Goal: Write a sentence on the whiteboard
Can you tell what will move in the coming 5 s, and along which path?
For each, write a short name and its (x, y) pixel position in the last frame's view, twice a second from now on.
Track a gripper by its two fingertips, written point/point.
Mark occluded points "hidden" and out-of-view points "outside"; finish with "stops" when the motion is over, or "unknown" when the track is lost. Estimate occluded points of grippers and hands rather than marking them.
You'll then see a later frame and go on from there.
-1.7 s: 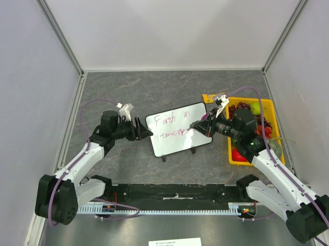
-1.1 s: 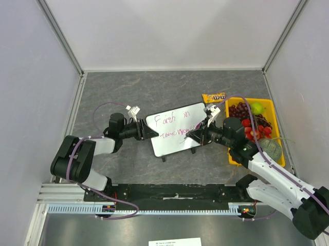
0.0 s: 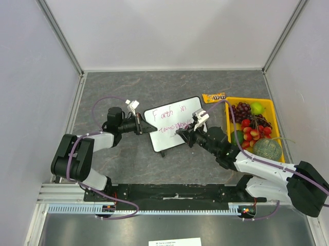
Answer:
white and magenta marker: (184, 130) (178, 129) (175, 130) (174, 131) (172, 132) (173, 133) (173, 131) (174, 132) (174, 135) (174, 135) (176, 131)
robot's right gripper: (177, 130)/(179, 129) (172, 128)/(174, 128) (170, 129)/(171, 129) (169, 132)/(170, 131) (167, 132)/(168, 131) (167, 134)/(168, 134) (168, 130)/(169, 130) (168, 131)/(169, 131) (169, 136)/(171, 135) (168, 138)/(169, 137) (172, 129)/(173, 128)

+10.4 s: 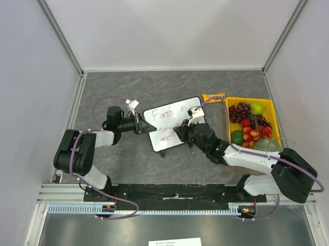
white and magenta marker: (179, 128) (183, 127) (183, 127) (183, 129) (183, 130) (185, 129) (186, 126) (183, 125) stops
robot's right gripper: (175, 127)/(177, 127) (179, 127)/(180, 127) (179, 127)/(180, 127) (178, 129)/(179, 129) (179, 131)/(180, 130) (180, 130)/(182, 129) (182, 124)/(183, 124) (179, 124)/(180, 124) stops

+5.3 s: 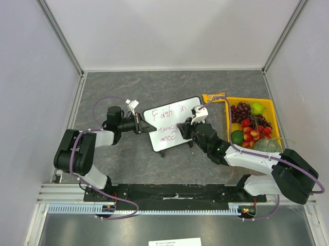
white and magenta marker: (183, 125) (184, 126) (185, 127) (186, 128) (188, 128) (189, 129) (188, 129) (195, 130) (201, 139) (203, 152) (200, 156)
robot's left gripper: (155, 129)/(155, 129) (155, 129)/(155, 129) (155, 129)/(155, 129) (155, 129)/(155, 129) (155, 129)/(155, 129) (155, 129)/(155, 129) (155, 129)/(155, 129) (155, 129)/(155, 129) (144, 129)/(150, 129) (130, 124)/(140, 122) (133, 119)/(143, 118)
robot's right gripper: (179, 124)/(180, 123) (179, 124)/(180, 123) (180, 126)/(182, 125) (181, 129)/(182, 128) (182, 131)/(183, 130) (185, 130)/(186, 129) (184, 129)/(185, 129) (189, 127)/(190, 127) (197, 136)/(198, 136) (198, 154)/(199, 154) (197, 154)/(204, 155)

